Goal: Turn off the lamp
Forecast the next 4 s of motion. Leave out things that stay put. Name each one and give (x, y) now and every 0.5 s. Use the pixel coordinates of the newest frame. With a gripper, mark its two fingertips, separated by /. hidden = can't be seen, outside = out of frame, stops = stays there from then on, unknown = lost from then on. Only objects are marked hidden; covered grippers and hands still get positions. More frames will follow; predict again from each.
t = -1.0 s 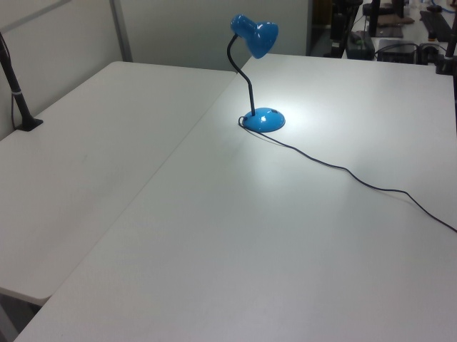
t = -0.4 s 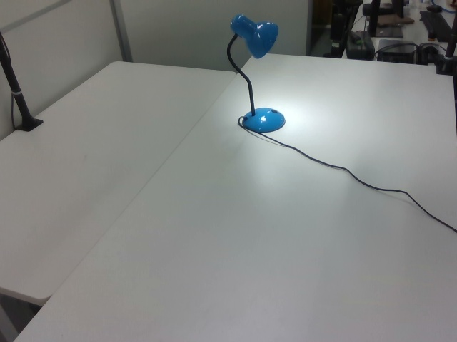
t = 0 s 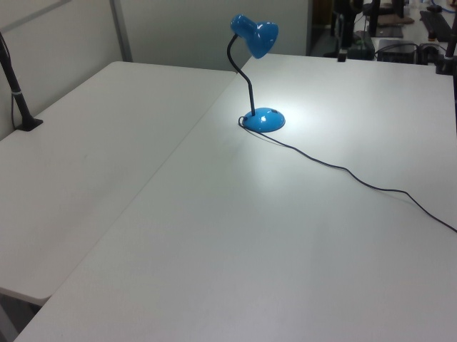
robot gripper: (341, 62)/(342, 60) (296, 88)/(297, 86) (275, 107)/(276, 106) (275, 110)/(276, 109) (275, 112)/(276, 110) (276, 113)/(277, 112) (307, 103)/(308, 101) (345, 74)/(345, 72) (357, 50)/(358, 48)

